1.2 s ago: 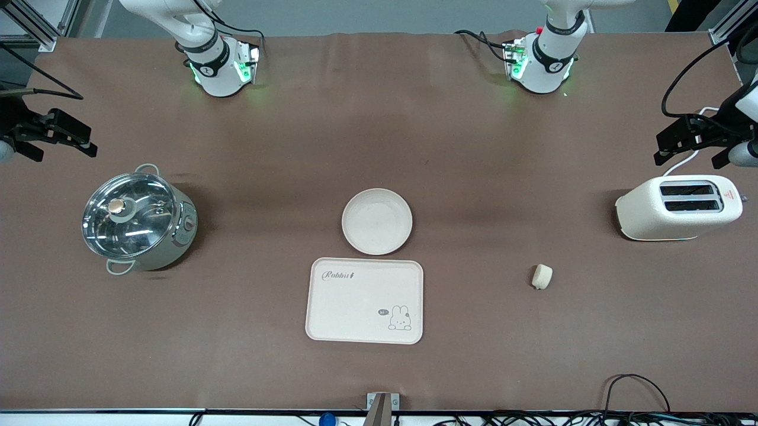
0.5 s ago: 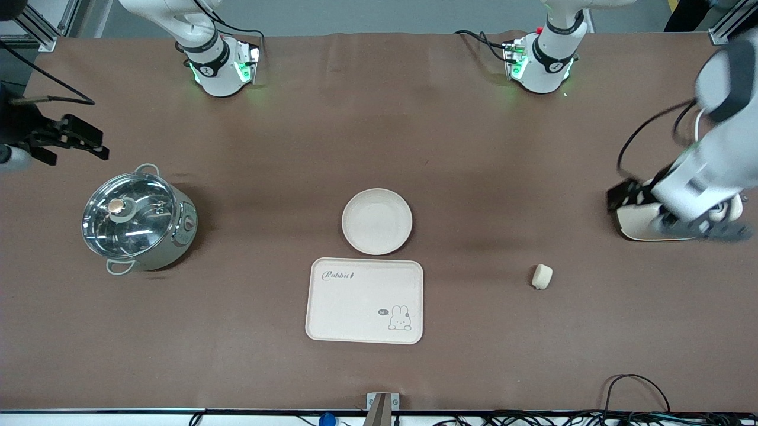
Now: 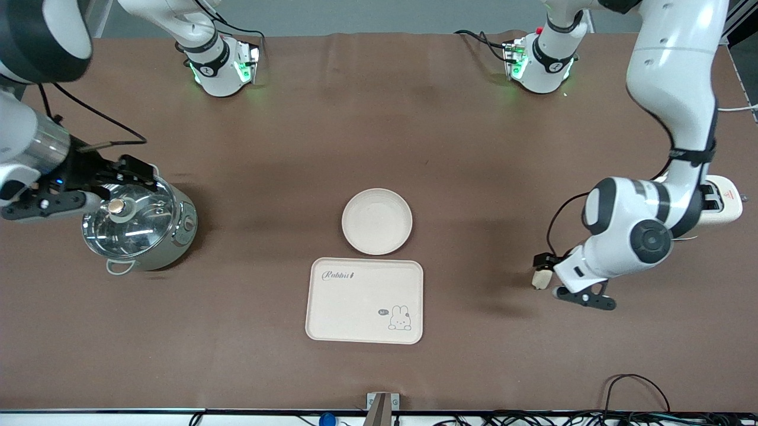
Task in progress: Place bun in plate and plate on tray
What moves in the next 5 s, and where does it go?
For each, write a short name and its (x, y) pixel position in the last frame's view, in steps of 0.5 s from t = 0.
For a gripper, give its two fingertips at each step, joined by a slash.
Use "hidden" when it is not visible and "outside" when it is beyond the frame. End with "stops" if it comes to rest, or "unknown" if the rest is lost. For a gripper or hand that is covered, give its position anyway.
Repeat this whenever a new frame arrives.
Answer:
small white bun: (541, 277) (541, 277) (541, 277) hidden hidden hidden hidden (368, 230) stops
robot's left gripper: (539, 269)/(573, 276) (525, 274)/(555, 284) (536, 277)/(546, 280) (503, 268)/(505, 269) (408, 224)/(411, 224) (368, 217)/(384, 212) (375, 228)/(404, 218) (372, 226)/(402, 216) (436, 254)/(470, 246) (536, 245)/(579, 240) (631, 174)/(684, 173)
robot's right gripper: (113, 197)/(156, 188) (170, 224)/(210, 212) (226, 235)/(264, 225) (242, 241)/(278, 231) (254, 239)/(288, 229) (267, 237)/(300, 228) (298, 227)/(327, 219) (302, 225)/(331, 216) (319, 220)/(345, 211) (329, 222)/(348, 217) (335, 225)/(350, 222)

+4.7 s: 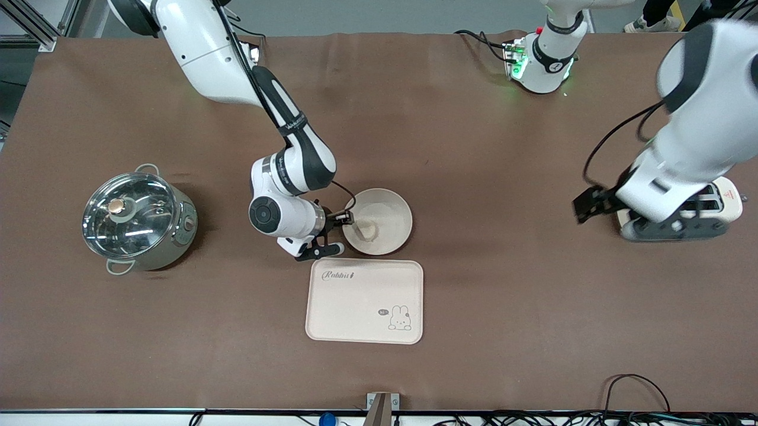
small white bun: (368, 230) (368, 230) (368, 230) (367, 230) (359, 237) (355, 261) (353, 290) (351, 311) stops
round cream plate: (377, 221) (377, 221) (377, 221) (376, 222) (372, 229) (370, 254) (369, 286) (368, 308) (365, 304) stops
robot's left gripper: (579, 220)/(627, 219) (665, 143)/(720, 144) (650, 162)/(706, 167) (652, 163)/(709, 168) stops
robot's right gripper: (332, 225)/(350, 221) (339, 225)/(348, 223) (341, 224)/(345, 224) (343, 224)/(344, 224) (335, 227)/(336, 227) (342, 243)/(343, 243) (340, 280)/(341, 281) (335, 297)/(336, 298) (331, 292)/(334, 293) (316, 290)/(334, 291) (245, 284)/(280, 284)

